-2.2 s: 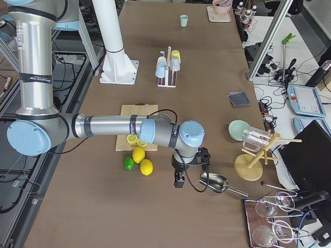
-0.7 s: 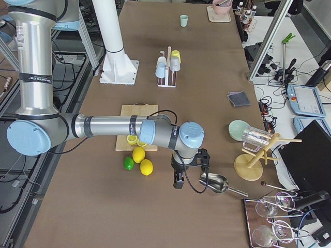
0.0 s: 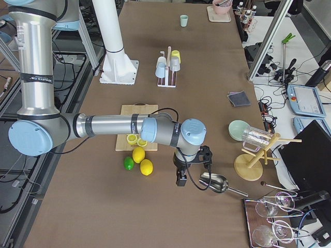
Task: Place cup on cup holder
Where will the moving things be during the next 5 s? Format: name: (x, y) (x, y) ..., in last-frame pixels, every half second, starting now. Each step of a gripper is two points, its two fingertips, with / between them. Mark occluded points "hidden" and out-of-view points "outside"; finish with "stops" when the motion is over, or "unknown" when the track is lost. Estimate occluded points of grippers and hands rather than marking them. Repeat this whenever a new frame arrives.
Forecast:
robot's left gripper: outside outside outside/(190, 0) (196, 6)/(187, 8) (192, 14)/(182, 14) (188, 18)/(179, 17) (186, 19)/(177, 18) (186, 21)/(177, 19) (188, 23)/(179, 21) stops
robot's right gripper: (177, 164)/(179, 183) (180, 163)/(182, 182) (185, 157)/(189, 175) (190, 136)/(196, 152) (188, 120)/(195, 134) (184, 109)/(191, 120) (185, 107)/(195, 116) (191, 112)/(201, 120) (190, 118)/(201, 126) (195, 121)/(207, 128) (192, 124)/(205, 131)

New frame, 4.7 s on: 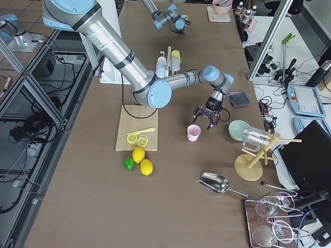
robot's left gripper: (188, 24)/(179, 22) (187, 24)/(179, 22) (187, 24)/(178, 22) (187, 24)/(178, 22) (186, 23)/(178, 21) (187, 23)/(178, 21) (187, 22)/(179, 21) (187, 21)/(179, 20) (187, 21)/(179, 20) (187, 17)/(181, 15) (196, 2)/(189, 1)
robot's right gripper: (194, 123)/(207, 130) (191, 124)/(204, 131) (192, 125)/(205, 130) (194, 125)/(207, 129) (194, 128)/(207, 133) (194, 129)/(208, 133) (193, 128)/(206, 133) (189, 126)/(202, 132) (186, 128)/(199, 134) (185, 130)/(198, 136) (184, 131)/(198, 137)

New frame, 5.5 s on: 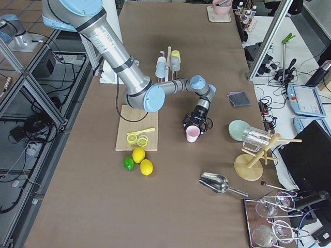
pink cup: (193, 134) (193, 134) (192, 133) (193, 132) (192, 126) (190, 114) (189, 99) (188, 84) (189, 77) (191, 69) (190, 63)
mint green cup: hidden hidden hidden hidden hidden hidden hidden (164, 19) (164, 28) (163, 37) (162, 44)
robot's left gripper: outside outside outside/(195, 0) outside/(196, 2) outside outside (179, 13)/(171, 14) (169, 24)/(160, 24) (170, 35)/(161, 34) (166, 44)/(157, 44) (167, 49)/(158, 49)
robot's right gripper: (184, 131)/(197, 137) (184, 132)/(197, 137) (185, 133)/(197, 137) (186, 134)/(197, 137) (187, 127)/(198, 130) (184, 113)/(195, 115) (185, 97)/(195, 100) (184, 82)/(194, 85) (185, 73)/(195, 76) (189, 73)/(199, 76) (184, 65)/(193, 67)

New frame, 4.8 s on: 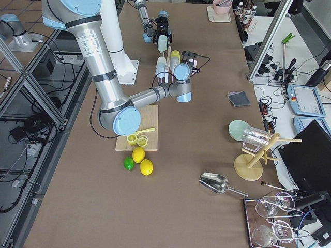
pink cup: (191, 64) (188, 60) (185, 58) (181, 56) (179, 55) (178, 57) (177, 59) (176, 69) stops
mint green cup: (162, 43) (162, 46) (162, 46) (161, 46) (161, 48) (160, 51) (160, 54) stops
robot's left gripper: (167, 47)/(158, 48) (166, 51)/(157, 51) (165, 50)/(156, 51) (165, 50)/(156, 51) (165, 51)/(156, 52) (167, 51)/(155, 51) (167, 50)/(155, 51) (169, 49)/(157, 50) (174, 45)/(162, 47) (188, 41)/(177, 44) (198, 37)/(189, 42)
robot's right gripper: (186, 67)/(195, 69) (181, 62)/(190, 64) (179, 58)/(189, 60) (177, 55)/(186, 58) (174, 58)/(183, 61) (173, 58)/(182, 61) (172, 59)/(181, 62) (170, 59)/(182, 63) (172, 64)/(185, 68) (179, 83)/(190, 92) (184, 111)/(190, 125)

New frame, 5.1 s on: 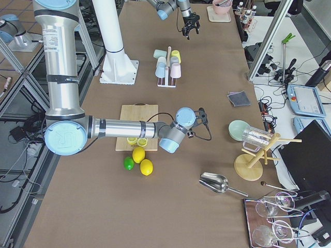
robot's left gripper: (197, 36)/(189, 41) (192, 28)/(186, 34) (185, 17)/(182, 22) (182, 1)/(182, 6) outside stops
robot's right gripper: (185, 117)/(190, 132) (191, 132)/(194, 147) (186, 145)/(189, 161) (180, 147)/(181, 164) (174, 162)/(172, 181) (171, 170)/(168, 190) (172, 169)/(169, 189) (171, 169)/(169, 189) (175, 167)/(174, 188) (173, 172)/(171, 192) (172, 175)/(170, 195)

